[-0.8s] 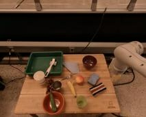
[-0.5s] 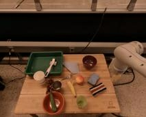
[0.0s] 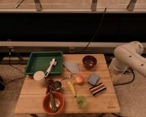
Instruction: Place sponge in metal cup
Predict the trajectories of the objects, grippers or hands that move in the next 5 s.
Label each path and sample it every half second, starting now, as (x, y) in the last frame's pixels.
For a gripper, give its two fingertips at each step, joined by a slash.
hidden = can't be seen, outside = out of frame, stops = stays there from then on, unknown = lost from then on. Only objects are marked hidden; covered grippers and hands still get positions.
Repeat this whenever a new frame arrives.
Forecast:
blue sponge: (94, 79) (94, 79) (94, 79) (94, 79) (94, 79) (94, 79) (94, 79) (93, 79) (93, 78) (93, 77) (87, 76)
robot's right gripper: (112, 82)/(108, 69) (112, 82)/(108, 69) (112, 82)/(108, 69) (112, 82)/(108, 69) (108, 79)/(103, 67) (100, 77)/(93, 67) (98, 79)/(90, 71) (98, 82)/(89, 74) (96, 82)/(90, 78) (94, 78)/(93, 77) (89, 74)/(89, 74)

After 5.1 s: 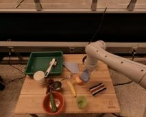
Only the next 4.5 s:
blue sponge: (86, 76) (75, 82) (71, 85) (70, 85) (62, 84) (56, 84) (54, 86) (54, 86) (55, 86) (56, 85)
robot's right gripper: (87, 75)/(87, 74) (78, 81)/(77, 80) (72, 84)/(71, 83) (72, 84)/(71, 83) (64, 83)/(63, 83) (58, 83)/(57, 83) (56, 85)/(53, 83) (61, 89)/(49, 81) (63, 89)/(49, 80) (65, 87)/(51, 78)

